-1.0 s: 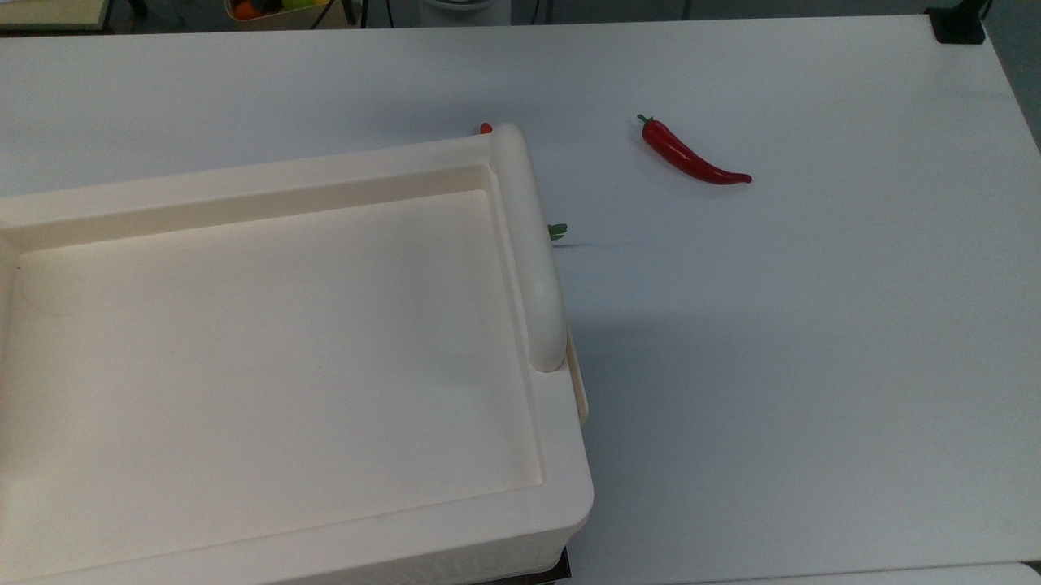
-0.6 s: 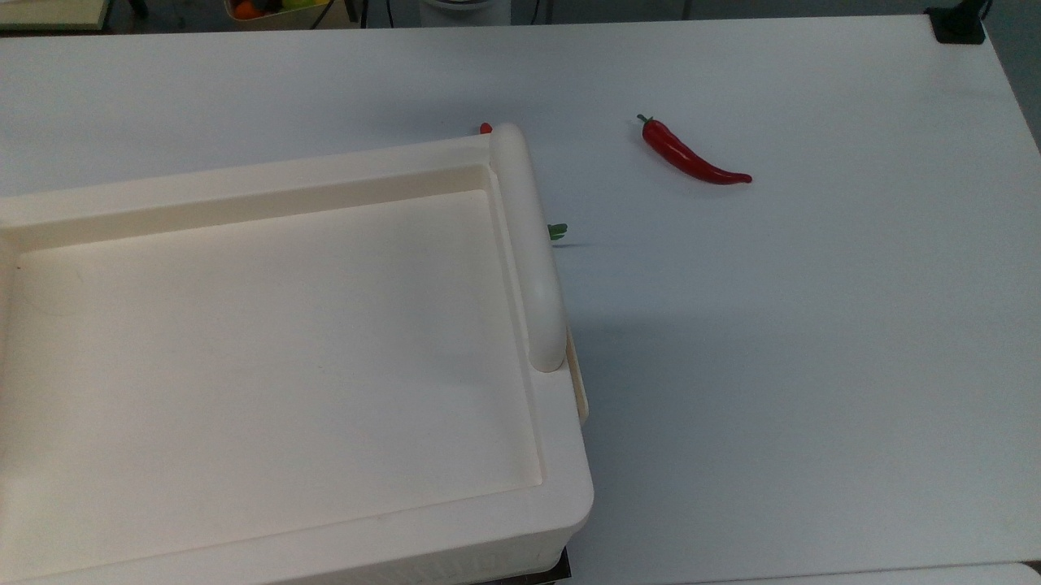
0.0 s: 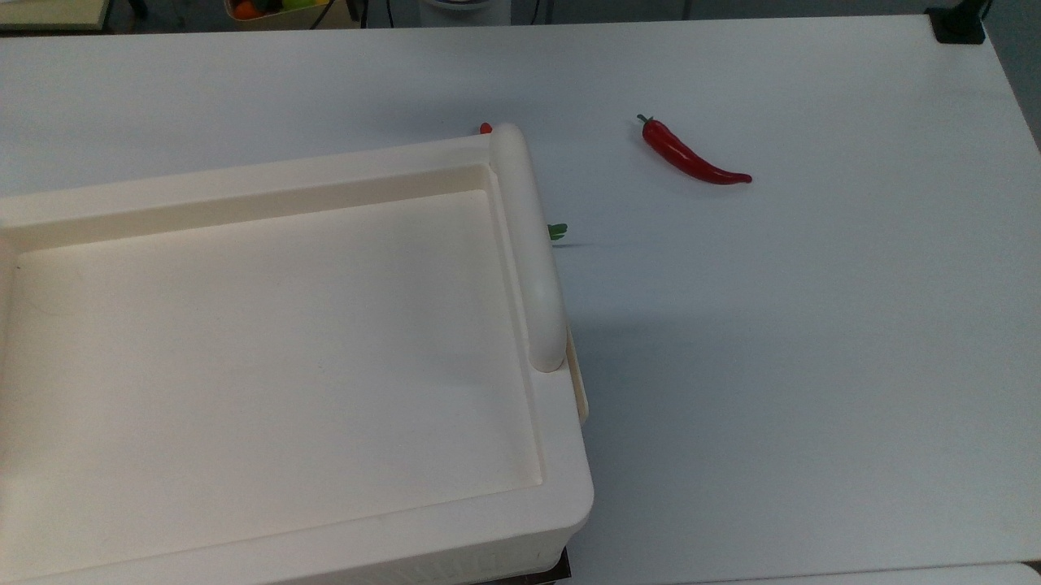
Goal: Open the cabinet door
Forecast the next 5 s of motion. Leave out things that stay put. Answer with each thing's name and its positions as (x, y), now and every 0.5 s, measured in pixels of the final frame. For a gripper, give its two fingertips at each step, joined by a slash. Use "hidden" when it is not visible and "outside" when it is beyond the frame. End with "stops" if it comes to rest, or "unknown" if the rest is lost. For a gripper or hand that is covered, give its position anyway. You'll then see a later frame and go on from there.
gripper: (272, 9)/(359, 19) (291, 22)/(378, 28) (300, 57)/(389, 57) (337, 106)/(436, 91) (393, 158)/(496, 137) (430, 195)/(529, 176) (417, 211)/(503, 199) (429, 237)/(477, 231) (439, 236)/(456, 234) (438, 228)/(454, 227) (414, 178)/(434, 175)

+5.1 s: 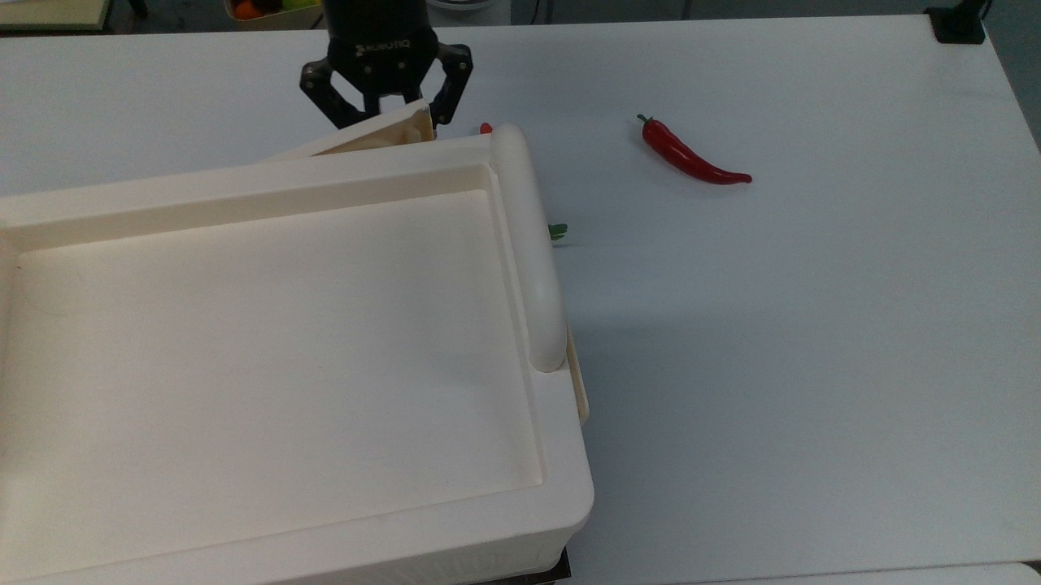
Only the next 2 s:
cream cabinet door: (280, 205) (234, 160) (186, 142) (148, 136) (128, 135)
gripper: (398, 173)/(426, 169) (245, 100)/(336, 90) (193, 18)/(283, 16) outside/(311, 5) (283, 14)/(375, 18)

